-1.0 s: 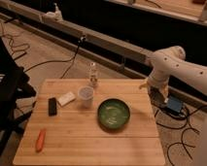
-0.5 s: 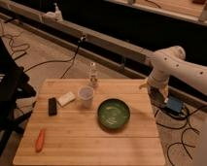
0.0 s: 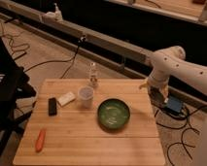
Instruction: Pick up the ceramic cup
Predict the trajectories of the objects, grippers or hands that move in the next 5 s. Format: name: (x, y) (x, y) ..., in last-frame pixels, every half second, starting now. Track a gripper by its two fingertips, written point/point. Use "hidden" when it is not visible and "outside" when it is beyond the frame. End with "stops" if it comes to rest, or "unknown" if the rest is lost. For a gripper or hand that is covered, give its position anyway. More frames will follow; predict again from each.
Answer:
robot's right gripper: (144, 89)/(166, 97) (144, 89)/(166, 97) (144, 89)/(166, 97) (141, 88)/(164, 97) (126, 80)/(146, 92) (115, 79)/(135, 88) (101, 82)/(122, 88) (95, 82)/(116, 89) (98, 86)/(118, 93) (88, 90)/(107, 98) (83, 92)/(101, 100)

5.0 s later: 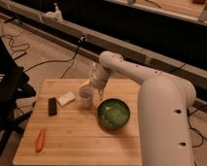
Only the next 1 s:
robot's right gripper: (83, 92)/(101, 100) (88, 92)/(103, 99) (95, 94)/(100, 96)

